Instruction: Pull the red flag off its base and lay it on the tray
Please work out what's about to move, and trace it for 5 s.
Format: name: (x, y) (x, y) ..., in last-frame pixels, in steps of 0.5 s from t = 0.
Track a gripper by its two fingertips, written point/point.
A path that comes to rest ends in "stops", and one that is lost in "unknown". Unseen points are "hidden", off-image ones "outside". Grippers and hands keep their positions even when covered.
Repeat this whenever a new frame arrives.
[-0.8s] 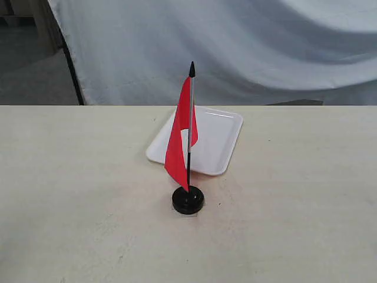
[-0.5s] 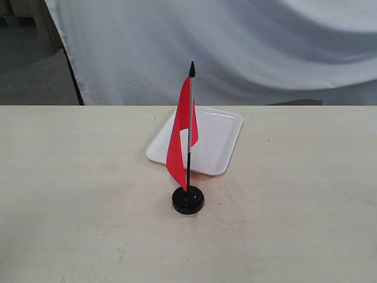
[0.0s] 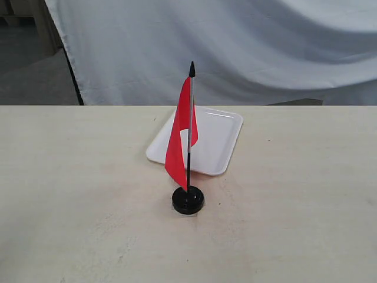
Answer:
red flag on pole: (183, 132) (183, 132) (183, 132) (183, 132) (184, 132) (184, 132) (183, 131) (188, 128) (211, 95) (237, 72) (215, 102)
robot's right gripper: outside outside outside (367, 117)/(368, 117) (244, 189)/(244, 189) (226, 200)/(258, 175) (170, 178)/(207, 155) (177, 168)/(183, 165) (191, 130)/(192, 130) (264, 107)/(265, 106) (249, 99)/(248, 98)

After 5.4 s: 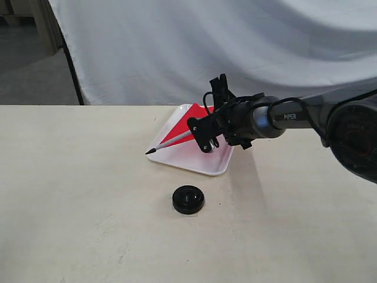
red flag on pole: (196, 127) (194, 141) stops
robot's right gripper: (227, 111)/(227, 110) (230, 122)/(220, 102) (258, 109)/(252, 93) (302, 121)/(302, 121) outside outside outside outside outside outside outside

